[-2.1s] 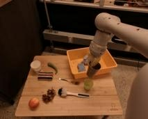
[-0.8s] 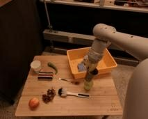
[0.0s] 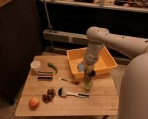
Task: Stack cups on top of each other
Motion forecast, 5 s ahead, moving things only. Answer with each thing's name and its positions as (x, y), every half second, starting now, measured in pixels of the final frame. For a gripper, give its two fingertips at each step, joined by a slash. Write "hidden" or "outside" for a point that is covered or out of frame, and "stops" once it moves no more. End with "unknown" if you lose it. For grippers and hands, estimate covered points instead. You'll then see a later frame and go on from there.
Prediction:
metal cup: (89, 77) (89, 77) (90, 77) (90, 78) (90, 79) (90, 80) (90, 81) (90, 81) (90, 82) stops
robot's right gripper: (86, 73)/(85, 73) (86, 74)/(85, 73) (86, 73)/(86, 72) (87, 74)/(86, 74) (86, 75)/(86, 75) (86, 76)/(86, 75) (87, 76)/(86, 76) (87, 77)/(86, 76) (87, 77)/(86, 76) stops

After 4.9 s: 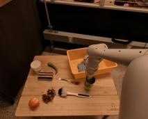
orange plastic bin: (91, 63) (91, 63) (91, 63) (91, 63) (91, 63) (91, 62) (91, 62) (91, 60) stops
robot's right gripper: (86, 78)/(86, 77) (86, 78)/(86, 78) (87, 79)/(86, 78) (87, 79)/(86, 78) (87, 80)/(85, 78) (89, 83)/(83, 75) (90, 84)/(82, 73) (90, 84)/(82, 73) (91, 83)/(83, 71) (93, 82)/(84, 70) (93, 83)/(83, 70)

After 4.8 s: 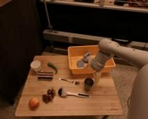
robot's right gripper: (93, 83)/(84, 70) (92, 84)/(83, 71) (94, 86)/(84, 73) (98, 88)/(88, 75) (100, 88)/(89, 75) (101, 90)/(90, 76) (102, 91)/(90, 78) (101, 93)/(88, 80) (101, 94)/(88, 81) (99, 96)/(86, 84) (99, 95)/(86, 84)

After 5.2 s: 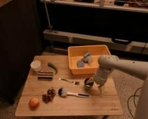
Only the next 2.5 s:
robot's right gripper: (98, 95)/(87, 84) (95, 93)/(88, 86) (94, 93)/(87, 86) (92, 93)/(85, 86) (89, 89)/(88, 88) (89, 88)/(88, 88)

